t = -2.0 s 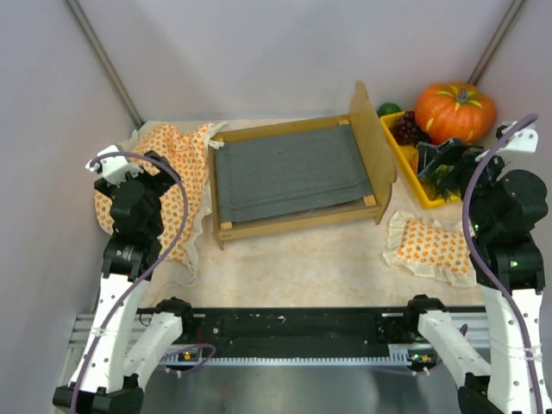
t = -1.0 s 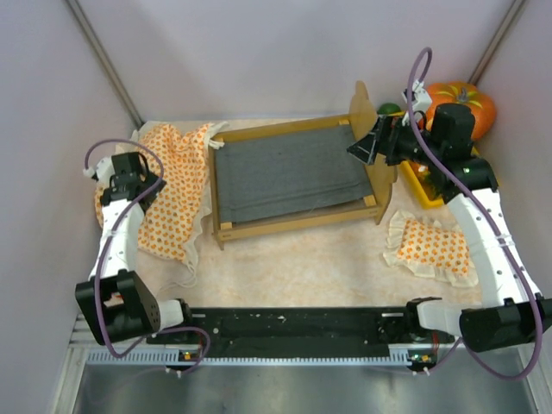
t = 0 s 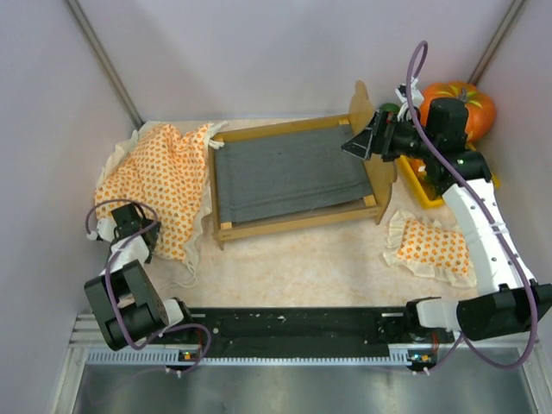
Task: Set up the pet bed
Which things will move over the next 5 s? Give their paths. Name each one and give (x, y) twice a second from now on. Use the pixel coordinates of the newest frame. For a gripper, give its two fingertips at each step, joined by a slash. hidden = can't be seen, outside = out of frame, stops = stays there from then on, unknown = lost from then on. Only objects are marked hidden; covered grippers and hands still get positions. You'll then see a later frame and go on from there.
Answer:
large orange-patterned ruffled cushion with ties: (159, 189) (160, 185) (167, 185) (171, 187) (172, 191) (170, 193) (165, 194) (162, 150) (223, 135) (261, 188) (274, 203)
robot's left gripper: (149, 253)/(155, 230) (142, 219)/(142, 219) (119, 157)/(119, 157) (137, 156)/(137, 156) (144, 159)/(144, 159) (148, 157)/(148, 157) (151, 150)/(151, 150) (138, 102)/(138, 102) (232, 88)/(232, 88) (238, 224)/(247, 216) (214, 253)/(232, 238)
robot's right gripper: (341, 146)/(361, 146) (326, 151)/(345, 151) (273, 166)/(293, 170) (216, 168)/(233, 184) (194, 160)/(210, 178) (181, 171)/(198, 189) (180, 189)/(181, 189) (195, 139)/(195, 139) (294, 103)/(294, 103) (324, 205)/(344, 205) (306, 157)/(329, 152)

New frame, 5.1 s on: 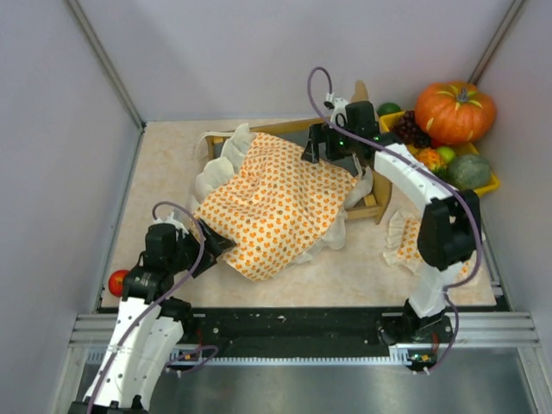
large orange-patterned ruffled cushion with ties: (275, 204) (277, 204) (276, 203) (286, 155) (291, 147) (292, 166) (293, 167) (292, 167) (292, 167) (292, 166) (295, 163)
robot's left gripper: (216, 260)/(234, 243) (224, 248)/(238, 234) (229, 229)/(229, 229) (213, 112)/(213, 112) (224, 135)/(224, 135) (222, 133)/(223, 133) (198, 155)/(216, 141) (188, 191)/(213, 181) (151, 216)/(176, 197) (162, 214)/(186, 199) (197, 194)/(219, 189)
robot's right gripper: (303, 157)/(325, 153) (299, 164)/(318, 159) (305, 163)/(305, 163) (341, 96)/(341, 96) (345, 147)/(345, 147) (348, 126)/(348, 126) (344, 132)/(362, 133) (269, 187)/(285, 181) (224, 219)/(241, 208) (232, 211)/(232, 211) (247, 173)/(247, 172)

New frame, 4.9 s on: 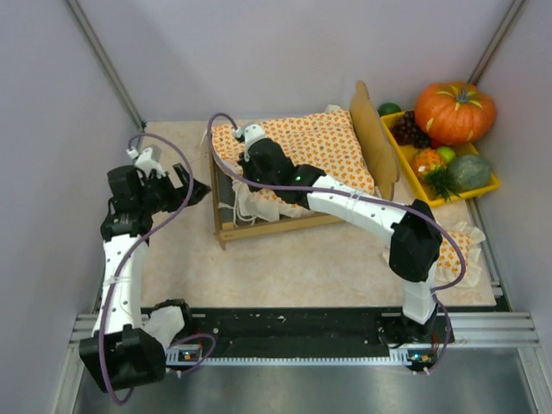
robot's left gripper: (188, 194)/(209, 188) (226, 199)/(244, 197) (228, 209)/(245, 209) (239, 215)/(242, 215) (233, 200)/(233, 200) (236, 204)/(236, 204) (245, 203)/(245, 203) (251, 212)/(251, 212) (250, 224)/(250, 224) (221, 224)/(241, 221) (228, 201)/(243, 198)
robot's right gripper: (244, 176)/(245, 176) (249, 172)/(249, 172) (252, 169)/(253, 168) (252, 169)/(253, 169) (254, 168)/(254, 168) (254, 168)/(254, 168) (251, 168)/(251, 168) (250, 169)/(250, 169) (250, 170)/(251, 169) (256, 166)/(256, 166) (256, 166)/(256, 166)

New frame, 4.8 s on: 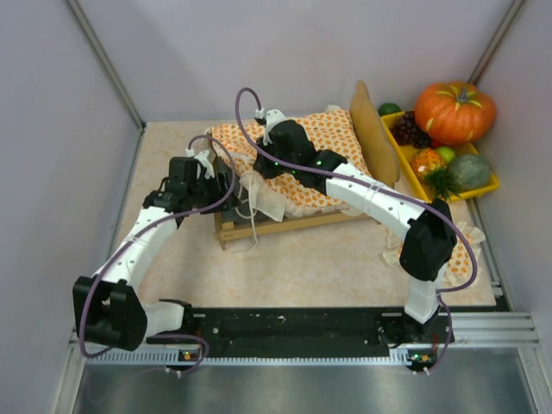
robot's left gripper: (225, 206)/(241, 203) (235, 208)/(247, 206) (241, 214)/(241, 214) (240, 183)/(240, 183) (241, 205)/(241, 205) (237, 197)/(237, 197) (244, 211)/(244, 211) (238, 220)/(248, 220) (208, 212)/(235, 209) (208, 231)/(229, 226) (219, 224)/(223, 223)
robot's right gripper: (256, 166)/(256, 166) (256, 166)/(256, 166) (256, 166)/(256, 165) (256, 168)/(257, 168) (257, 168)/(257, 168) (257, 168)/(257, 168) (257, 168)/(257, 168) (256, 172)/(257, 172) (247, 197)/(248, 196) (254, 213)/(267, 206) (273, 259)/(279, 256)

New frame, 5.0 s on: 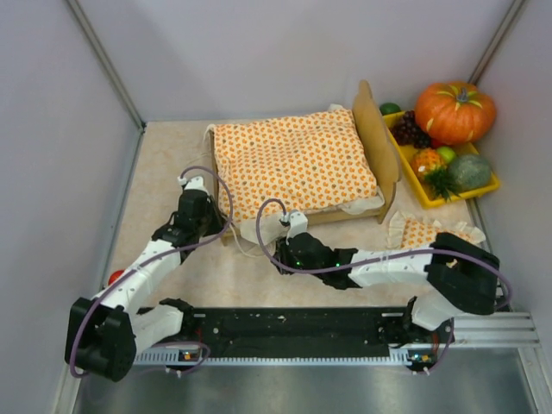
robot's left gripper: (219, 222)/(223, 221) (222, 215)/(226, 215) (223, 215)/(227, 214) (222, 218)/(226, 217) (221, 221)/(225, 221) (220, 222)/(225, 221) (210, 234)/(234, 227) (217, 250)/(236, 243) (223, 258)/(240, 252) (227, 258)/(237, 254) (235, 254)/(235, 254)
robot's right gripper: (272, 258)/(278, 255) (257, 233)/(264, 232) (254, 228)/(255, 228) (252, 241)/(253, 241) (255, 283)/(255, 283) (255, 297)/(255, 297) (252, 286)/(252, 286) (252, 285)/(252, 285) (257, 280)/(257, 280) stops

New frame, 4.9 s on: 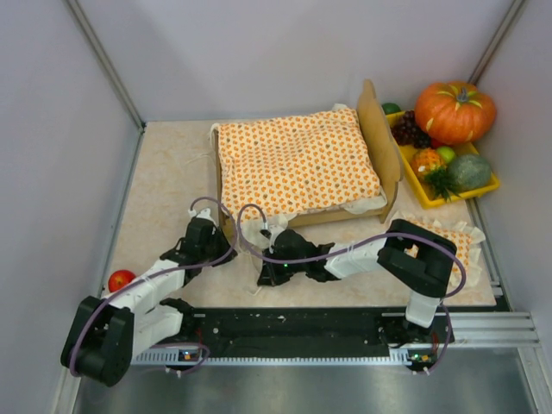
robot's left gripper: (233, 254)/(236, 253) (239, 256)/(239, 256) (233, 269)/(247, 266) (227, 259)/(245, 252) (235, 273)/(247, 266) (238, 272)/(247, 266) (243, 266)/(245, 264) (237, 269)/(248, 260) (240, 269)/(249, 262) (241, 267)/(250, 262) (237, 265)/(248, 262)
robot's right gripper: (258, 282)/(258, 282) (259, 280)/(259, 280) (256, 277)/(256, 277) (254, 265)/(254, 265) (253, 258)/(253, 258) (251, 255)/(251, 255) stops

